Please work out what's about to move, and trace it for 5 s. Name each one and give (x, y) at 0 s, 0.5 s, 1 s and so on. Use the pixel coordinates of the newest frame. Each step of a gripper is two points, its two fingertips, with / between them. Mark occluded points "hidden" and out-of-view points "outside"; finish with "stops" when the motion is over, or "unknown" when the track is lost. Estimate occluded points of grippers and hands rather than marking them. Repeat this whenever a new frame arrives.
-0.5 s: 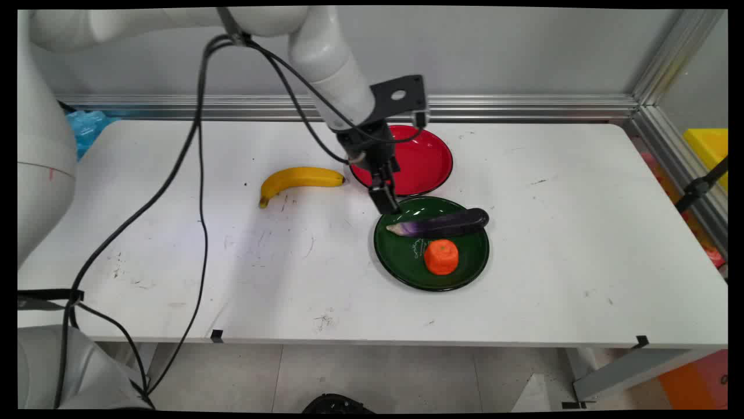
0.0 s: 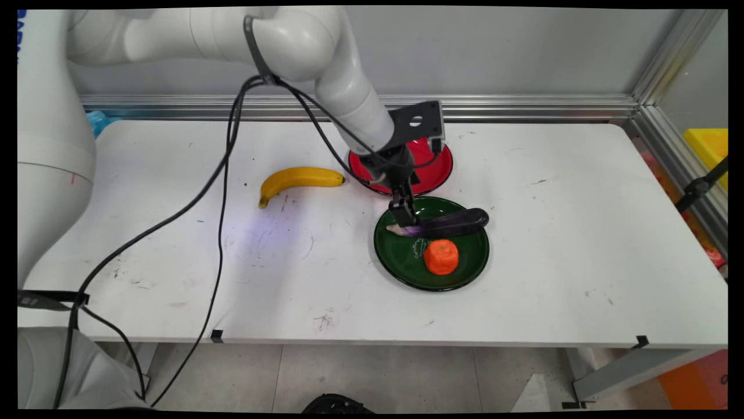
purple eggplant: (442, 225) (442, 225) (442, 225) (445, 218) (449, 212) (448, 193) (445, 166) (437, 146) (425, 140) (411, 140) (399, 143)
robot gripper: (402, 229)/(414, 222) (404, 235)/(413, 224) (406, 241)/(412, 226) (410, 233)/(415, 219) (413, 225)/(418, 211) (414, 207)/(419, 193) (411, 180)/(417, 168) (405, 160)/(411, 148) (396, 153)/(401, 141) (382, 150)/(386, 138) (371, 150)/(377, 138)

